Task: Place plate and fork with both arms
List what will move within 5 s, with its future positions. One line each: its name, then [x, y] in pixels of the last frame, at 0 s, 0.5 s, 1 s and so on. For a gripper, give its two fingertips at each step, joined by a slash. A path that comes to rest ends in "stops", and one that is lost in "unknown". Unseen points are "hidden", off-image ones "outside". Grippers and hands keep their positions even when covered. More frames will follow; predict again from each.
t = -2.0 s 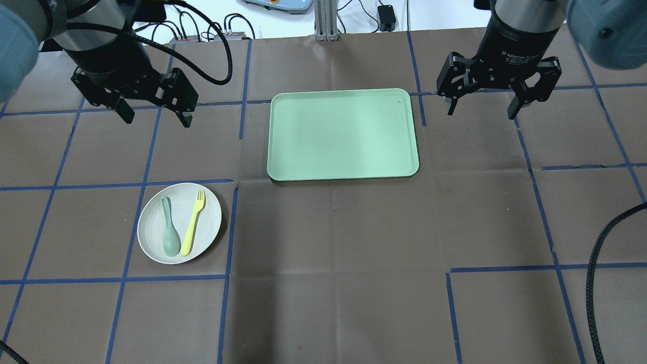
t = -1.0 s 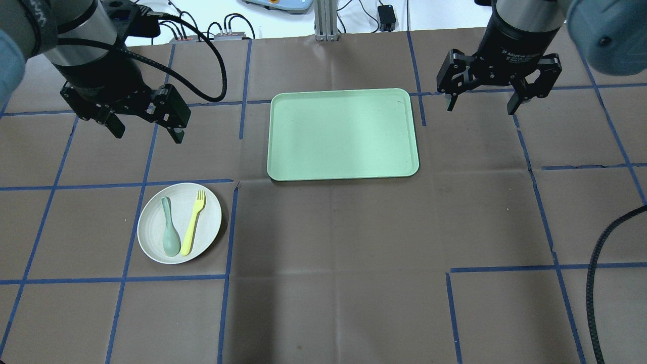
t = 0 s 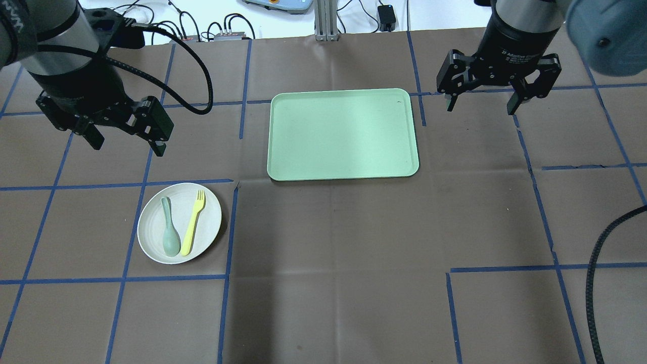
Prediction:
white round plate: [180, 223] [180, 223] [180, 223] [180, 223] [180, 223] [180, 223] [180, 223] [180, 223] [182, 223] [188, 215] [200, 201]
yellow fork: [193, 222] [193, 222] [193, 222] [193, 222] [193, 222] [193, 222] [193, 222] [193, 223] [196, 222] [201, 214] [213, 200]
pale green spoon: [170, 229] [170, 229] [170, 229] [170, 229] [170, 229] [170, 229] [170, 229] [170, 229] [172, 226] [177, 219] [189, 206]
robot's left gripper: [104, 146]/[160, 151] [91, 149]/[145, 155] [73, 169]/[118, 175] [100, 183]/[136, 188] [115, 206]/[145, 209] [126, 222]/[153, 224] [135, 227]/[152, 228] [141, 229]/[150, 229] [145, 226]/[148, 226] [151, 219]/[153, 219] [155, 211]/[156, 210]

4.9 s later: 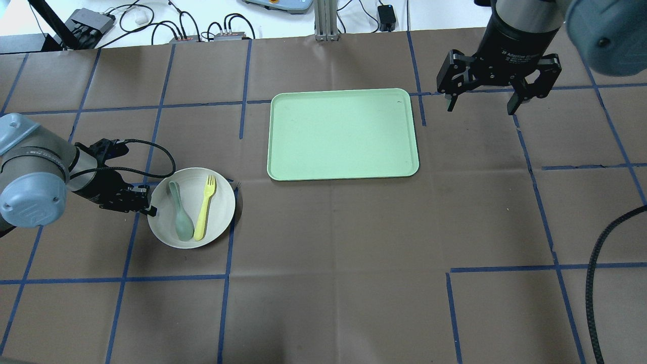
white round plate: [192, 208] [221, 182] [250, 155] [284, 127] [318, 116] [338, 118] stops
yellow fork: [205, 207] [234, 180] [262, 153] [294, 126] [327, 115] [346, 117] stops
pale green spoon: [181, 213] [210, 188] [240, 163] [273, 138] [307, 127] [328, 129] stops
robot's left gripper: [154, 213]/[155, 213] [161, 205]/[162, 205] [199, 180]/[201, 179] [249, 142]/[250, 141] [282, 131]/[283, 130] [304, 133]/[305, 132] [299, 139]/[310, 133] [281, 139]/[310, 124] [237, 139]/[277, 130] [161, 158]/[212, 153] [114, 174]/[172, 170]
robot's right gripper: [452, 106]/[507, 110] [452, 106]/[507, 110] [452, 107]/[507, 110] [452, 107]/[507, 110] [452, 107]/[507, 110] [452, 107]/[507, 110] [452, 107]/[507, 110] [452, 106]/[507, 110] [452, 105]/[507, 109] [438, 92]/[490, 94] [411, 84]/[460, 83]

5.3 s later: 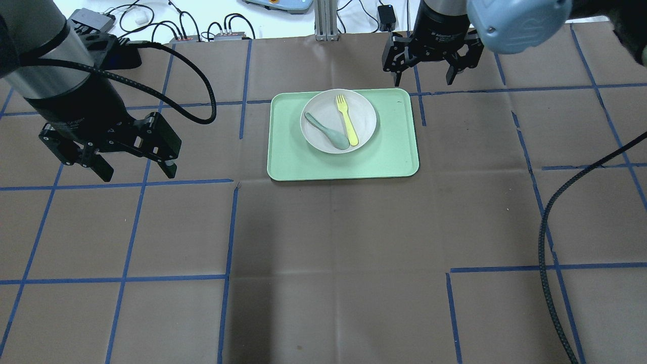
robot's left gripper: [114, 177]/[172, 173] [130, 170]/[185, 165] [133, 171]/[186, 170] [132, 165]/[184, 166] [135, 157]/[187, 158] stops
robot's right gripper: [399, 82]/[447, 80] [362, 76]/[405, 72] [345, 86]/[383, 80] [333, 102]/[367, 94] [332, 114]/[364, 106] [334, 115]/[364, 107] [338, 115]/[360, 109] [344, 122]/[360, 118] [344, 126]/[358, 123] [346, 125]/[355, 122] [348, 120]/[354, 119]

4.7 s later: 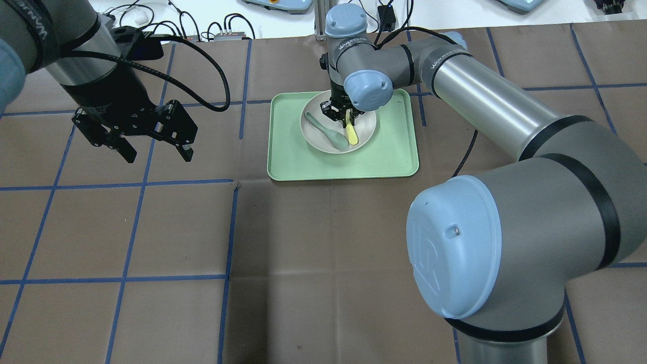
yellow fork: [348, 119] [349, 114] [359, 105] [387, 98] [398, 115] [397, 122] stops
robot's right gripper: [347, 123]/[354, 121] [348, 118]/[355, 116] [352, 108]/[359, 107] [383, 100]/[390, 99] [396, 118]/[403, 118] [394, 126]/[401, 126] [394, 125]/[404, 125] [386, 115]/[419, 115] [397, 104]/[436, 103] [437, 105]/[485, 103] [450, 121]/[505, 120]

